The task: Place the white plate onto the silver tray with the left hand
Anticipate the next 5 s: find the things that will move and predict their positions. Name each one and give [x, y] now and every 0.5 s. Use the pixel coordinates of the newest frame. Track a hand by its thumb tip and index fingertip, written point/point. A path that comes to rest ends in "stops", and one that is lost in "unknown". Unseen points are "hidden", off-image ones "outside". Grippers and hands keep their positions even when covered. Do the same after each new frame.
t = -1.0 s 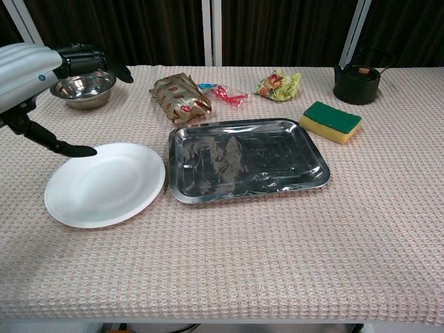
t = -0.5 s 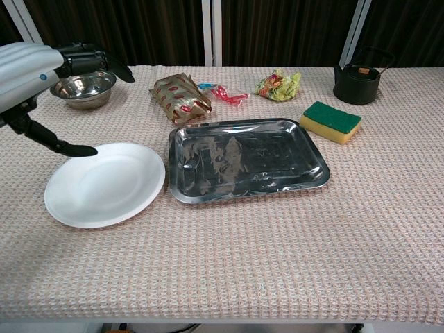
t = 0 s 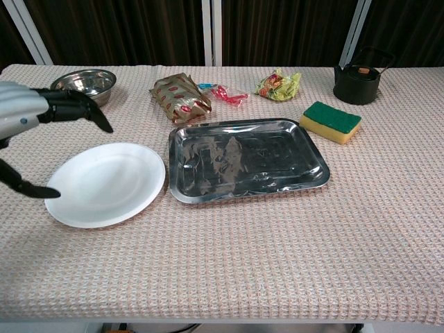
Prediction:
white plate: [105, 185] [105, 185] [105, 185] [108, 180] [110, 175] [114, 170] [124, 164] [110, 103] [137, 101] [223, 151] [243, 151]
silver tray: [246, 160] [246, 160] [246, 160] [246, 160] [246, 160] [246, 160] [248, 160] [256, 155] [255, 160] stops
left robot hand: [60, 195]/[112, 132] [45, 237]/[100, 180] [62, 237]/[107, 185] [76, 215]/[102, 188] [81, 206]/[93, 192] [85, 203]/[91, 194] [96, 187]/[99, 178] [83, 128]/[83, 121] [106, 132]/[109, 121] [190, 176]/[195, 166] [217, 171]/[220, 164]

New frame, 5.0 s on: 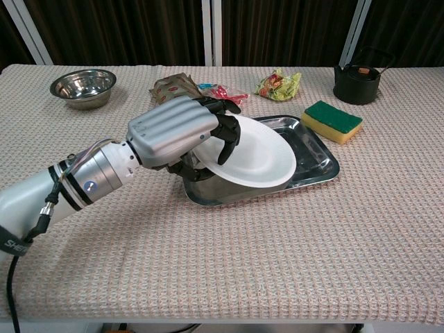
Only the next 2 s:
white plate: [243, 151] [243, 152] [247, 154] [243, 158] [242, 160]
left robot hand: [217, 171]/[220, 164] [219, 172]/[221, 165] [219, 170]/[245, 144] [201, 170]/[235, 121] [176, 158]/[230, 86]

